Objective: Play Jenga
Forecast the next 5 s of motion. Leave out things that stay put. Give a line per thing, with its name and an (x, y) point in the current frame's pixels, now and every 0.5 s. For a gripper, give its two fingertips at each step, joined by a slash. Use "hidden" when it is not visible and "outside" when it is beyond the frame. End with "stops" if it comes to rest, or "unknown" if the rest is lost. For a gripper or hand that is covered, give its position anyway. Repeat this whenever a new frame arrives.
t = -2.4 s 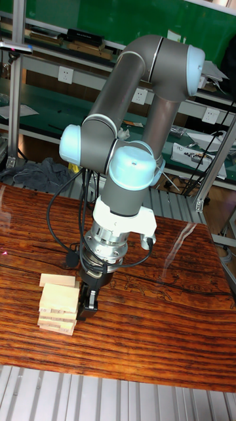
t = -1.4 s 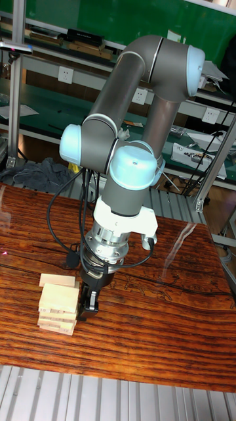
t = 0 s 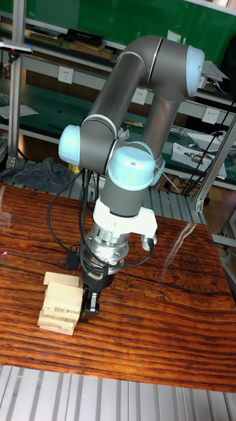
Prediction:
wooden Jenga block: (70, 309) (70, 310) (70, 310) (70, 311) (71, 311) (71, 311) (72, 312) (72, 313) stops
black robot gripper: (83, 319)/(85, 309) (83, 320)/(85, 309) (83, 320)/(85, 310) (83, 321)/(85, 311) (84, 321)/(85, 311) (84, 322)/(85, 311) (85, 322)/(86, 312) (86, 323)/(87, 312) stops

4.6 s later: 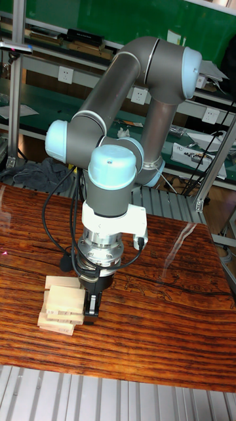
wooden Jenga block: (74, 313) (73, 313) (73, 313) (71, 312) (69, 312) (68, 311) stops
black robot gripper: (88, 324)/(89, 313) (88, 323)/(88, 313) (87, 323)/(88, 313) (86, 323)/(86, 312) (83, 323)/(85, 312) (82, 323)/(83, 312) (82, 323)/(83, 312) (82, 322)/(83, 312) (82, 323)/(83, 311) stops

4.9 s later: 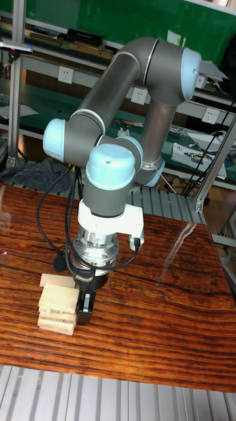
black robot gripper: (81, 324)/(83, 310) (81, 323)/(82, 310) (80, 322)/(82, 311) (79, 321)/(81, 311) (79, 321)/(81, 311) (79, 321)/(81, 311) (79, 321)/(81, 311) (79, 320)/(80, 310) (79, 320)/(81, 310) (81, 321)/(82, 311) (82, 322)/(84, 312)

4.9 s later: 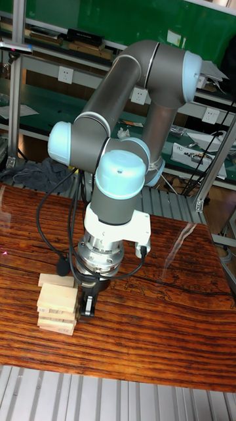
wooden Jenga block: (69, 311) (71, 312) (73, 313) (76, 314) (78, 314) (80, 315) (83, 316) (85, 316) (86, 317) (88, 318) (90, 318)
black robot gripper: (82, 321)/(84, 311) (84, 323)/(86, 313) (86, 324)/(88, 314) (88, 324)/(90, 314) (90, 325)/(92, 315) (93, 326)/(95, 316) (95, 327)/(97, 317) (97, 328)/(99, 318) (99, 329)/(101, 319) (101, 329)/(103, 319) (103, 330)/(105, 320)

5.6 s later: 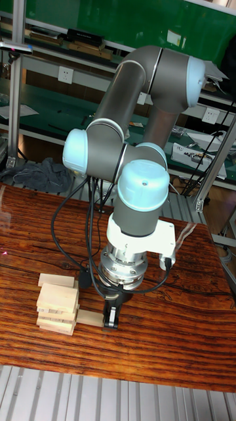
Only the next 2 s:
wooden Jenga block: (93, 319) (97, 325) (102, 333) stops
black robot gripper: (106, 331)/(108, 321) (113, 336)/(114, 329) (122, 343)/(122, 340) (131, 344)/(133, 342) (143, 346)/(145, 344)

